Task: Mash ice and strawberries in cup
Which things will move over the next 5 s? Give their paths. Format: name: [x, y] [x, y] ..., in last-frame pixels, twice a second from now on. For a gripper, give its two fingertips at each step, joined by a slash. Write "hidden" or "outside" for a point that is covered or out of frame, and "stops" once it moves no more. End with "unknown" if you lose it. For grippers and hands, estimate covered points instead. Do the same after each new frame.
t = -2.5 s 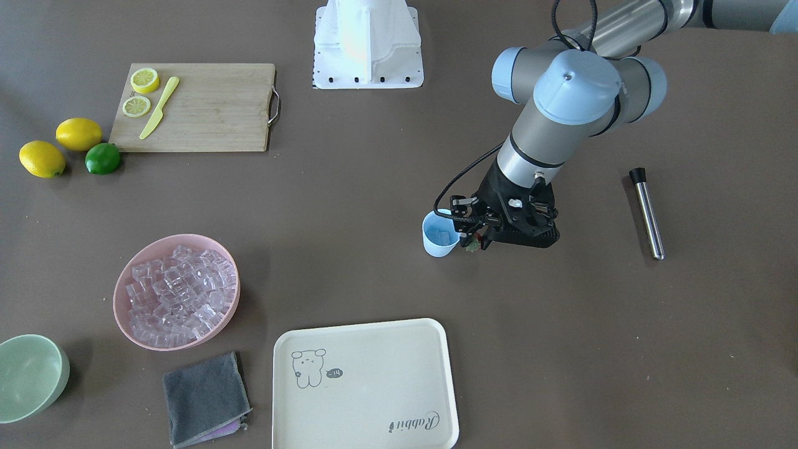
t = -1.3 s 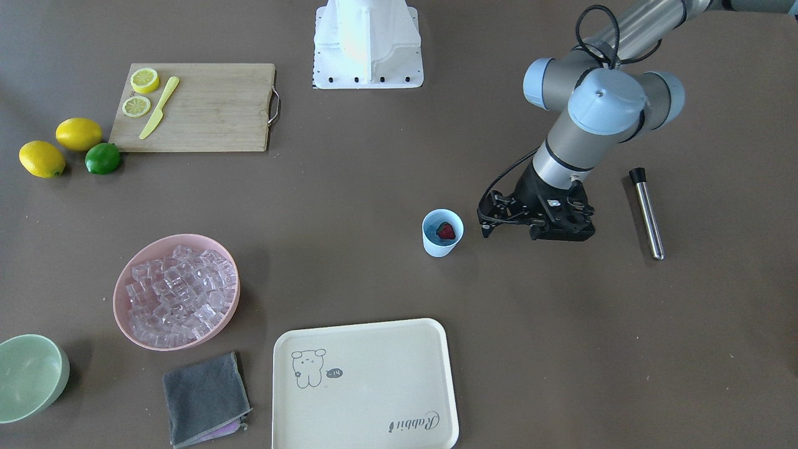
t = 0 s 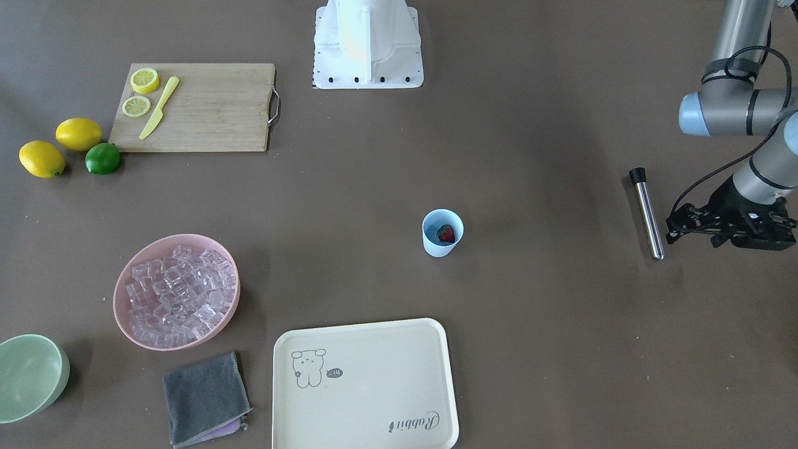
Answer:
steel muddler with black tip: [647, 213] [647, 213] [647, 213] [647, 214] [646, 215] [633, 219] [572, 229] [511, 238] [468, 243] [457, 240] [455, 239]
robot's left gripper: [712, 244]/[669, 240] [692, 246]/[653, 243] [674, 239]/[640, 236] [659, 239]/[639, 237] [653, 240]/[641, 238] [644, 247]/[631, 243] [612, 279]/[594, 271] [521, 269]/[503, 263] [484, 255]/[466, 250] [471, 250]/[454, 245] [467, 248]/[449, 243]

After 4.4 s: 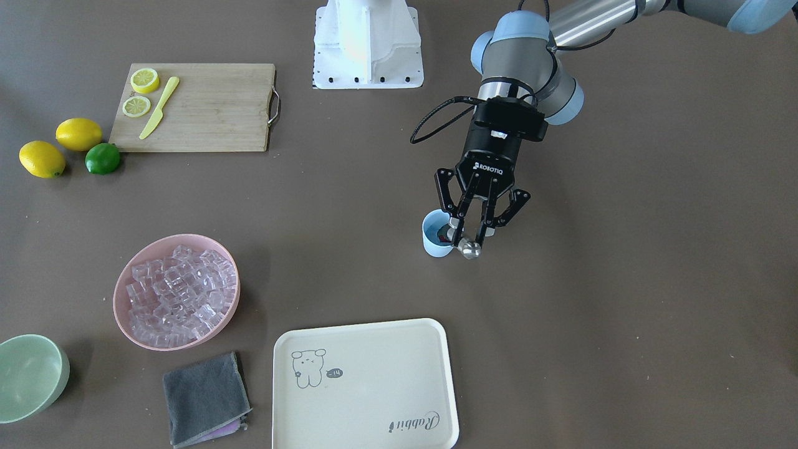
steel muddler with black tip: [458, 241] [455, 239] [454, 240] [455, 246] [453, 245] [452, 243] [451, 241] [451, 239] [495, 239] [611, 240] [678, 216]
robot's left gripper: [474, 252]/[456, 247] [468, 248]/[450, 243] [466, 248]/[448, 242] [467, 257]/[450, 252] [462, 256]/[445, 251] [462, 255]/[445, 250] [466, 248]/[449, 241] [462, 253]/[446, 248] [477, 253]/[460, 246] [624, 280]/[608, 273] [699, 244]/[686, 242]

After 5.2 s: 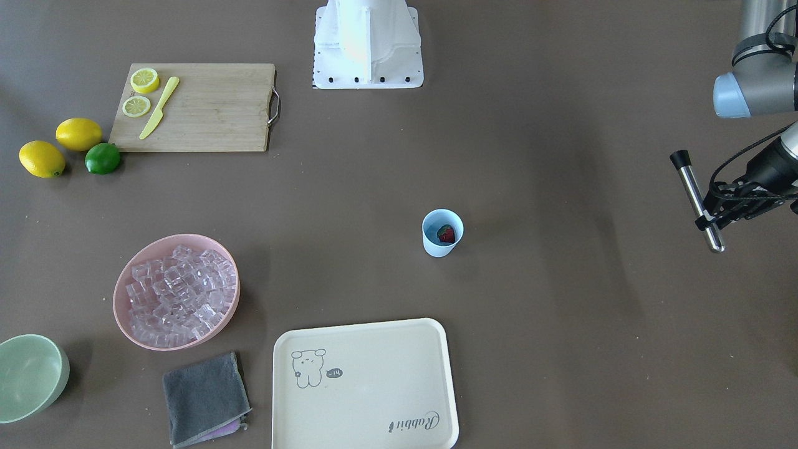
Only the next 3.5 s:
robot's left gripper: [709, 230]/[698, 229] [723, 215]/[712, 214] [739, 215]/[706, 212] [788, 215]/[749, 211] outside outside outside outside

